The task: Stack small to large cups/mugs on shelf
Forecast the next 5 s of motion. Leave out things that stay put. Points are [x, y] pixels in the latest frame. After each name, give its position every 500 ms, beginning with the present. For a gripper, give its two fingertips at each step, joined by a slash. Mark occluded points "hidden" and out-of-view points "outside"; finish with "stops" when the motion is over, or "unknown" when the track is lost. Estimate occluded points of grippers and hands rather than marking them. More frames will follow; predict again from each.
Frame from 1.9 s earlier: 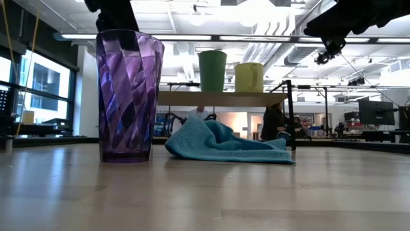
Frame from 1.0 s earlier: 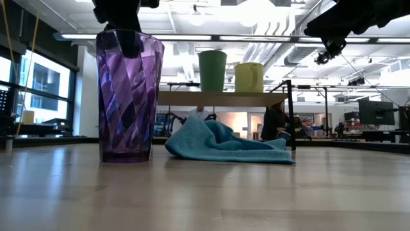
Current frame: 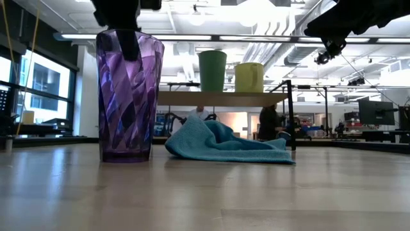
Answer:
purple translucent cup: [128, 95] [128, 95] [128, 95] [129, 95] [135, 95] [136, 95] [142, 81] [153, 58] [165, 42] [168, 42] [169, 48]
robot's left gripper: [140, 64]/[139, 56] [142, 70]/[140, 62] [143, 69]/[142, 64] [143, 67]/[142, 65] [143, 66]/[143, 66] [142, 66]/[142, 65] [144, 52]/[144, 52] [155, 34]/[155, 34] [163, 21]/[163, 20] [165, 23]/[165, 23] [163, 31]/[163, 31]

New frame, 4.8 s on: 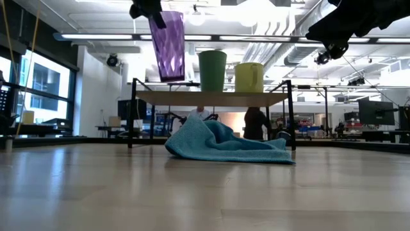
purple translucent cup: [168, 46] [170, 51] [170, 55] [173, 55] [174, 55] [173, 56] [174, 58] [174, 60] [174, 62] [173, 65] [173, 66]
robot's left gripper: [164, 28]/[164, 28] [162, 34]/[162, 34] [162, 38]/[162, 38] [164, 38]/[164, 38] [166, 42]/[166, 41] [166, 43]/[166, 43] [166, 44]/[166, 44] [167, 46]/[167, 46] [167, 48]/[167, 48] stops

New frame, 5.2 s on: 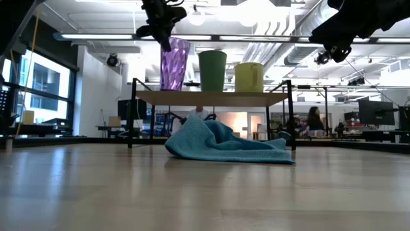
robot's left gripper: [167, 51]/[167, 51] [167, 51]/[169, 50] [166, 52]/[170, 50] [164, 52]/[171, 49] [164, 57]/[173, 53] [163, 56]/[172, 52] [161, 44]/[170, 39] [155, 31]/[165, 25] [147, 11]/[155, 3] outside outside

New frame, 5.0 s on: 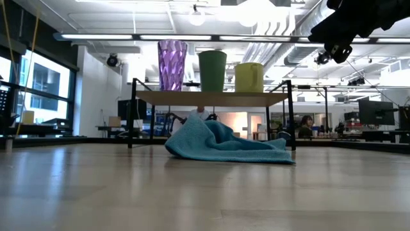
robot's left gripper: outside outside outside outside outside outside outside [119, 13]/outside [112, 18]/outside [111, 25]/[100, 3] [112, 30]/[101, 7]
robot's right gripper: [312, 34]/[310, 39] [303, 2]/[301, 7] outside outside outside outside outside [325, 6]/[322, 10] [326, 19]/[323, 24] [319, 31]/[317, 35] [323, 32]/[320, 36]

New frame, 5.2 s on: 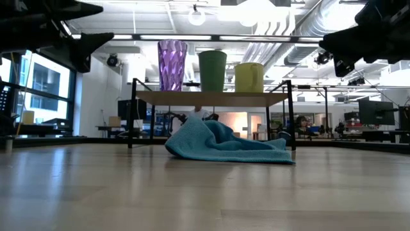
robot's left gripper: [112, 33]/[101, 10] [111, 52]/[101, 30] [109, 64]/[101, 42] [109, 53]/[96, 33] [106, 38]/[87, 23] [104, 51]/[84, 38] [104, 54]/[85, 35] [106, 44]/[88, 28] [110, 48]/[96, 35] [109, 59]/[96, 48] [105, 59]/[89, 50]
robot's right gripper: [323, 39]/[320, 43] [326, 55]/[323, 59] [327, 73]/[325, 77] [327, 73]/[324, 77] [327, 73]/[324, 77] [327, 74]/[324, 78] [327, 74]/[324, 78] [327, 73]/[324, 76] [325, 65]/[322, 68] stops

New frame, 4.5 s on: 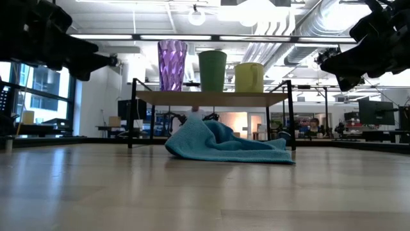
robot's left gripper: [109, 59]/[96, 48] [105, 59]/[89, 50] [105, 33]/[89, 22] [100, 4]/outside outside outside outside outside outside outside [99, 17]/[76, 6]
robot's right gripper: [325, 65]/[322, 69] [325, 65]/[322, 69] [325, 63]/[322, 66] [325, 62]/[322, 65] [327, 54]/[324, 57] [328, 50]/[324, 53] [327, 51]/[323, 54] [326, 49]/[323, 52] [326, 49]/[323, 52] [326, 47]/[323, 51] [326, 45]/[322, 49]

